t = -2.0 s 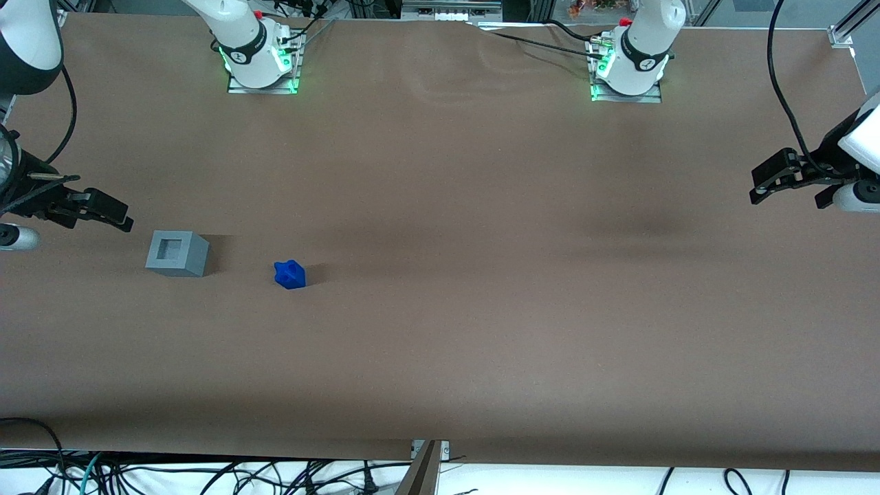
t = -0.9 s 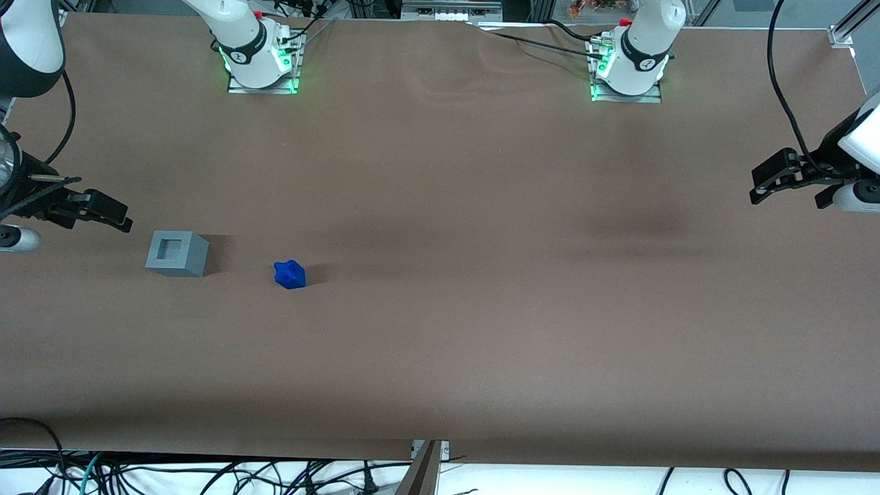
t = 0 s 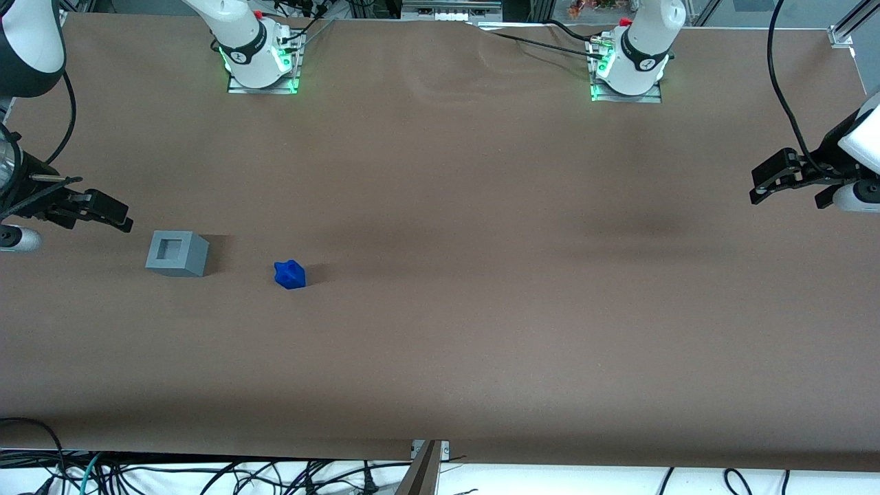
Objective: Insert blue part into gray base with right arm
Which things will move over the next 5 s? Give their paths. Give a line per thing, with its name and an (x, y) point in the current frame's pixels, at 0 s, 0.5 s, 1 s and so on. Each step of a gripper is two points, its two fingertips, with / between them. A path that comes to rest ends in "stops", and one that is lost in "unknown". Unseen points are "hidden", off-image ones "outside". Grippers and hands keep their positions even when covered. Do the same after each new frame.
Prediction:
blue part: (290, 275) (290, 275) (290, 275) (290, 275) (290, 275) (290, 275) (290, 275) (264, 278) (203, 274) (156, 258) (159, 246)
gripper: (76, 224)/(128, 227) (91, 230)/(142, 232) (178, 261)/(225, 257) (226, 279)/(269, 274) (257, 279)/(296, 274) (264, 273)/(302, 268) (273, 272)/(296, 270) (259, 276)/(279, 274) (177, 269)/(200, 269) (137, 251)/(159, 253) (138, 238)/(160, 239)

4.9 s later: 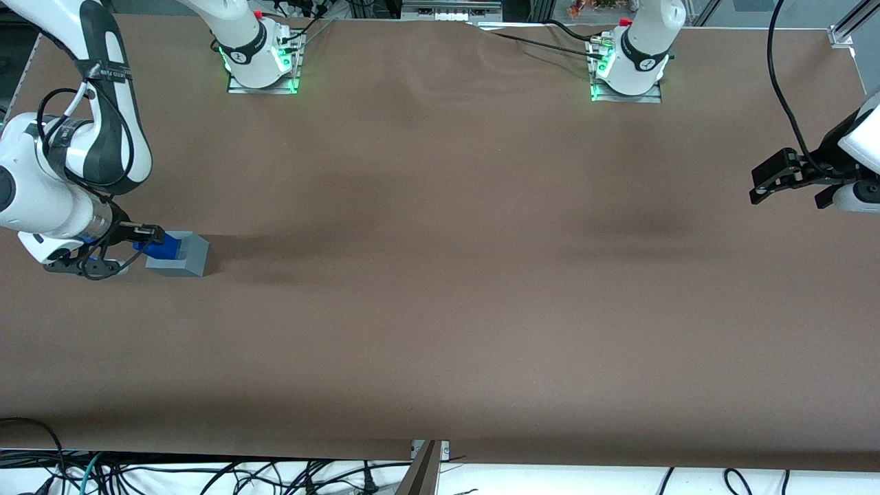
gripper: (139, 239)/(160, 241) (140, 237)/(161, 238) (139, 237)/(160, 238) (139, 239)/(160, 239) (140, 239)/(161, 239) (143, 239)/(164, 239) (138, 239)/(168, 239) (127, 243)/(168, 244) (150, 265)/(196, 262) (134, 267)/(187, 261) (49, 224)/(104, 223)

